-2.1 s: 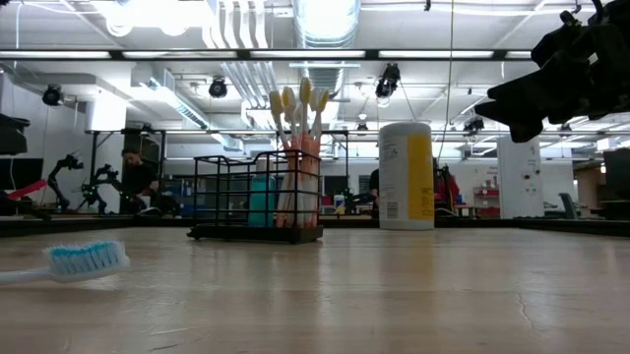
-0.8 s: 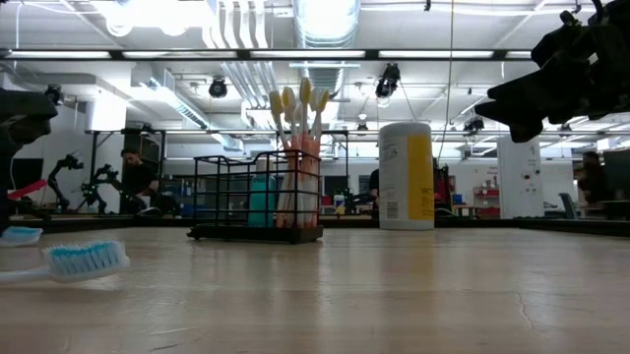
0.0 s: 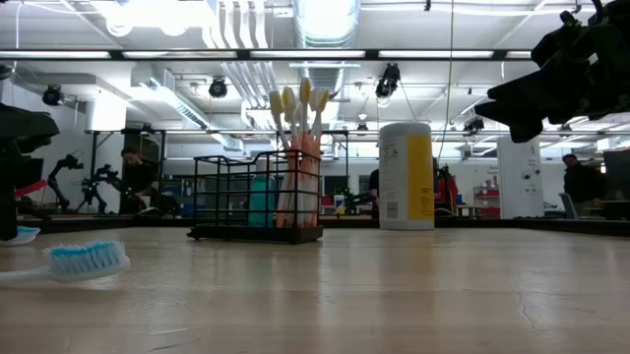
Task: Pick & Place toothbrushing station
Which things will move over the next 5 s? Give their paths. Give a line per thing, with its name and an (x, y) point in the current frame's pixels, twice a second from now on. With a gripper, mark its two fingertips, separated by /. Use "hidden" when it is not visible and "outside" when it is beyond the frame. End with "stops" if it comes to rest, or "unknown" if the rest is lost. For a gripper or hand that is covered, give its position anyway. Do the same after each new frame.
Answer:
white and blue toothbrush: (15, 237) (19, 239) (22, 240) (30, 240) stops
robot's left gripper: outside/(13, 220) (3, 234)/(10, 231) (3, 233)/(3, 233) (32, 217)/(32, 217) (42, 190)/(44, 189) (40, 169)/(57, 162) (68, 177)/(89, 169) (61, 199)/(83, 196) (58, 215)/(79, 216) (57, 225)/(79, 227) (59, 227)/(81, 229)

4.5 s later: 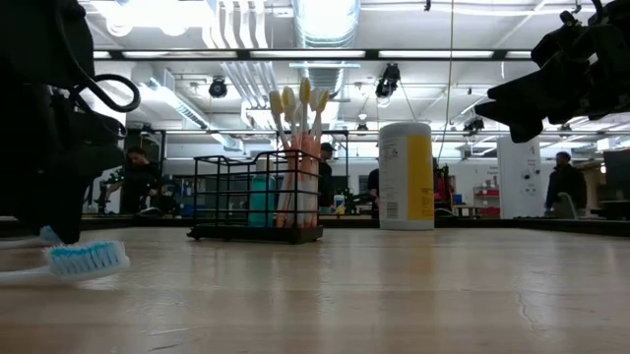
white and blue toothbrush: (31, 240) (31, 240) (32, 240) (38, 232) (50, 203) (62, 173) (109, 114) (156, 58) (170, 53) (201, 56) (218, 73)
robot's left gripper: (57, 225)/(79, 227) (59, 227)/(81, 229) (66, 228)/(77, 229) (70, 228)/(73, 228) (85, 218)/(88, 218) (145, 155)/(147, 155) (191, 54)/(193, 53) (208, 9)/(209, 8) (219, 5)/(220, 3) outside (234, 17)/(235, 15)

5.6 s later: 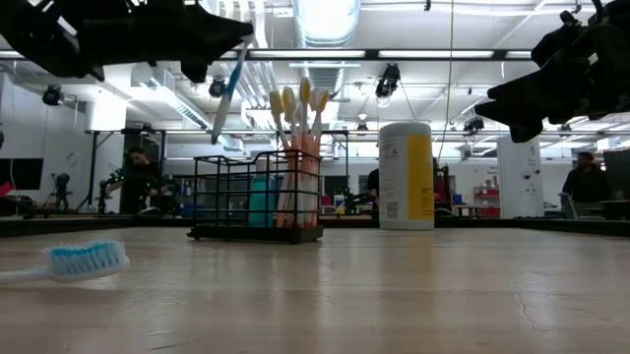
white and blue toothbrush: (232, 86) (226, 111) (215, 129) (214, 144) (214, 160) (212, 165) stops
robot's left gripper: (248, 31)/(248, 29) (244, 56)/(244, 54) (227, 73)/(227, 71) (219, 95)/(218, 93) (219, 98)/(218, 89) (230, 60)/(229, 46) (266, 53)/(264, 41) (243, 20)/(242, 5) (199, 28)/(198, 13) (186, 59)/(181, 37) (199, 101)/(192, 77)

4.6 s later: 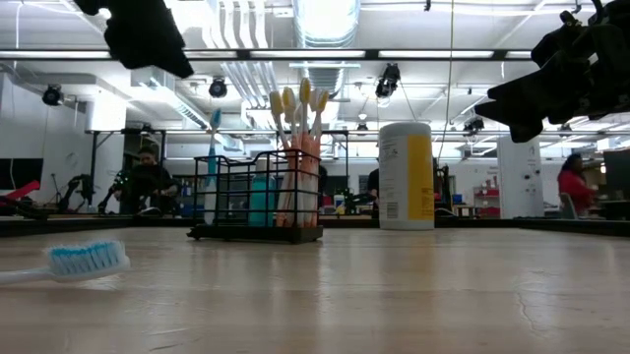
white and blue toothbrush: (54, 269) (54, 269) (54, 269) (54, 269) (54, 268) (54, 268) (53, 245) (63, 130) (109, 11) (173, 19) (215, 40)
robot's left gripper: (188, 69)/(182, 46) (198, 107)/(193, 84) (150, 169)/(144, 155) (136, 229)/(121, 222) (130, 244)/(114, 242) (122, 245)/(118, 245) (128, 228)/(126, 228) (215, 89)/(216, 87) outside outside outside

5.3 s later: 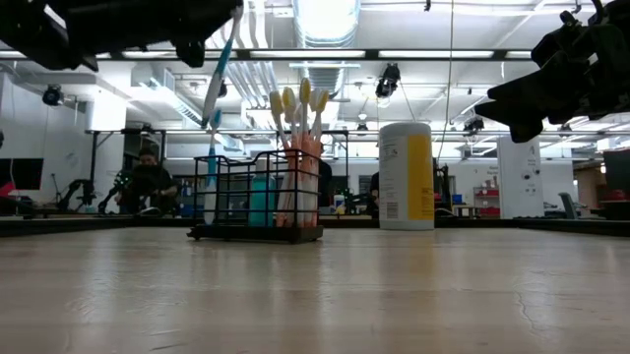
white and blue toothbrush: (222, 65) (229, 90) (234, 112) (229, 113) (224, 113) (218, 118) (213, 126) (212, 131) (212, 131) (208, 150) (206, 152)
robot's left gripper: (237, 3)/(237, 1) (246, 28)/(246, 26) (257, 54)/(257, 51) (247, 57)/(246, 54) (235, 47)/(234, 45) (233, 47)/(232, 45) (220, 59)/(219, 57) (224, 66)/(223, 64) (224, 67)/(222, 62) (224, 68)/(222, 60) (240, 54)/(237, 45)

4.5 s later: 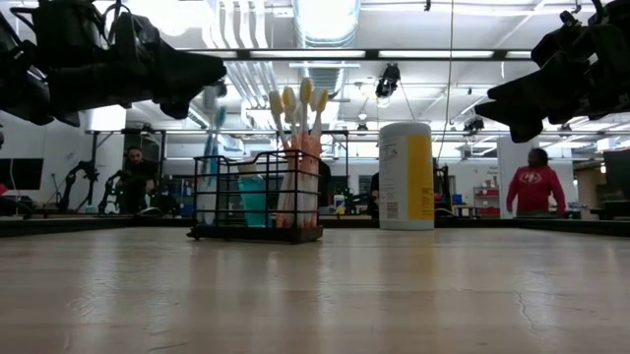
robot's left gripper: (224, 68)/(222, 60) (240, 54)/(237, 45) (258, 39)/(255, 33) (245, 62)/(245, 61) (248, 108)/(248, 108) (249, 132)/(249, 132) (246, 141)/(246, 141) (246, 149)/(246, 149) (256, 140)/(256, 139) (248, 144)/(248, 143) (247, 148)/(247, 148)

